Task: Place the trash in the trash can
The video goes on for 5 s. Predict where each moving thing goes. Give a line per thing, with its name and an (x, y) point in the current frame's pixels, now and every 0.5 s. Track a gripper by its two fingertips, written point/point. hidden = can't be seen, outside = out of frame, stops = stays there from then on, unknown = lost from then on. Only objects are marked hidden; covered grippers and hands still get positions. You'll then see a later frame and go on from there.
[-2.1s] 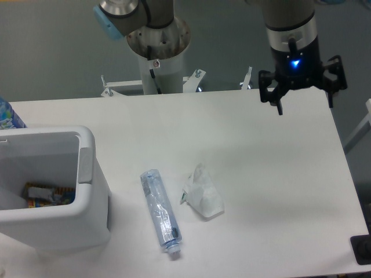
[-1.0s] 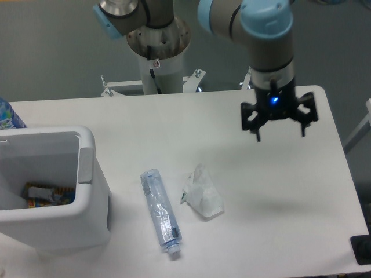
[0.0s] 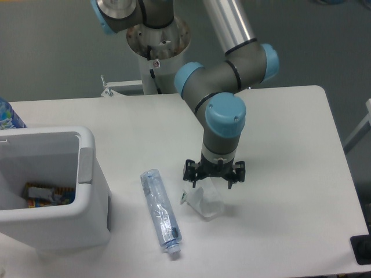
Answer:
crumpled white plastic wrapper: (203, 195) (203, 195) (203, 197) (202, 203) (201, 209) (150, 206) (57, 189) (28, 181) (42, 186) (53, 190) (53, 190)
gripper: (227, 187)/(195, 186) (216, 195)/(185, 193) (204, 196)/(200, 196) (212, 194)/(212, 194) (220, 213)/(220, 213) (141, 187)/(141, 187) (18, 170)/(18, 170) (17, 167)/outside (108, 174)/(55, 173) (223, 188)/(182, 197) (237, 215)/(199, 223)

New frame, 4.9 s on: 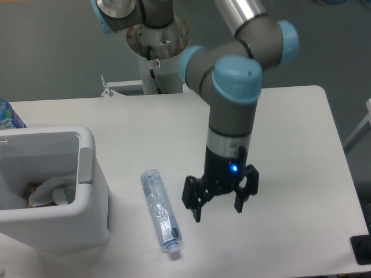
clear plastic bottle: (161, 211) (161, 211) (161, 211) (161, 211) (162, 212) (165, 212) (175, 210) (192, 207) (148, 189) (62, 165) (27, 175)
gripper: (236, 209)/(197, 216) (231, 233)/(197, 242) (208, 255)/(175, 261) (196, 256)/(163, 262) (185, 256)/(165, 260) (181, 255)/(170, 257) (198, 253)/(191, 254) (235, 255)/(225, 258) (187, 214)/(174, 217) (53, 184)/(37, 184) (15, 212)/outside

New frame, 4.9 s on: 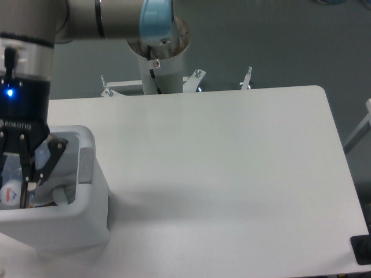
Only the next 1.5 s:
clear plastic bottle: (22, 173) (44, 185) (44, 197) (44, 198)
gripper: (12, 202)/outside (43, 213)/outside (86, 207)/(24, 208) (202, 192)/(151, 203)

